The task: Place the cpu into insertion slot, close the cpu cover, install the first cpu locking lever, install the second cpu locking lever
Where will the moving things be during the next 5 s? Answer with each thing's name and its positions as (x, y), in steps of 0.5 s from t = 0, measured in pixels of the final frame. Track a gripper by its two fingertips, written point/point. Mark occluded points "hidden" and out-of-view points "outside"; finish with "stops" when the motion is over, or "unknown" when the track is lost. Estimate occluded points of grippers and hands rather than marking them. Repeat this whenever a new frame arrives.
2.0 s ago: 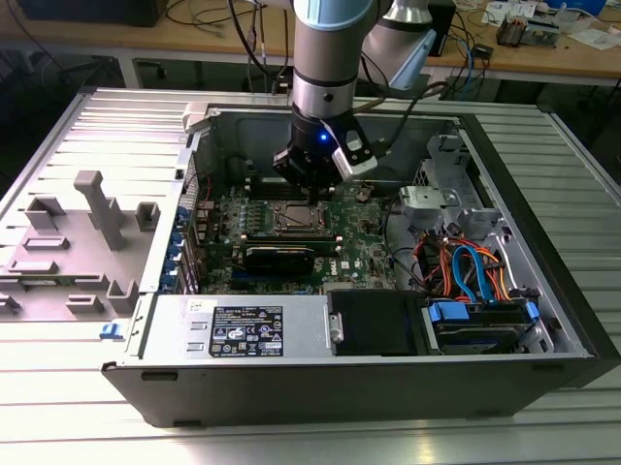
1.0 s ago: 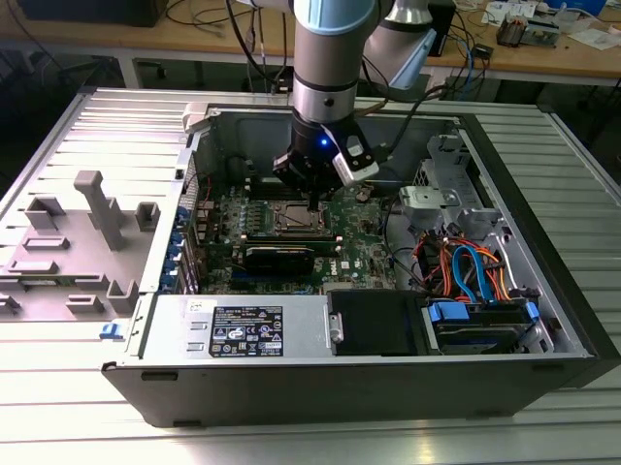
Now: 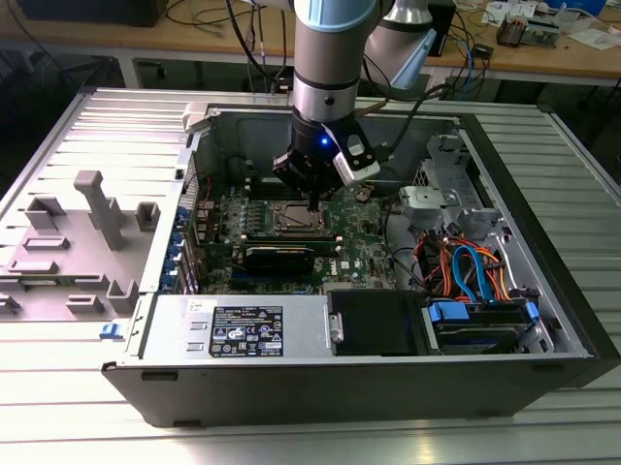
gripper: (313, 206)/(313, 206) (313, 207)/(313, 207) (313, 207)/(313, 207) (313, 208)/(313, 208) (309, 209)/(309, 209) (306, 212)/(305, 212) (305, 217)/(305, 217) (294, 218)/(294, 218) stops

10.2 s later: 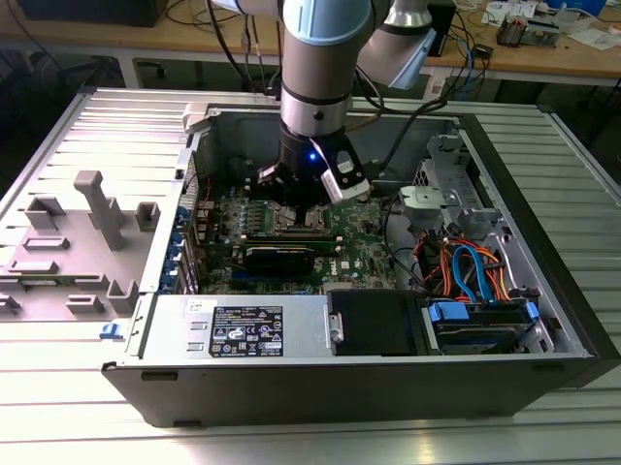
gripper: (301, 220)/(300, 220) (299, 221)/(298, 221) (291, 221)/(291, 221) (291, 224)/(290, 224) (289, 225)/(289, 225) (284, 224)/(284, 224) (282, 224)/(282, 224) (282, 223)/(282, 223) (282, 223)/(282, 223) (284, 223)/(283, 223) (288, 224)/(287, 224)

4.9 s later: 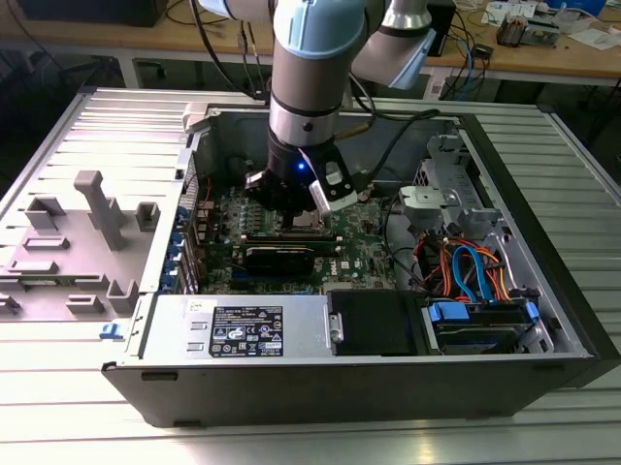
gripper: (288, 224)/(288, 224) (286, 223)/(286, 223) (281, 222)/(281, 222) (281, 225)/(280, 225) (278, 226)/(277, 226) (277, 228)/(277, 228) (277, 228)/(277, 228) stops

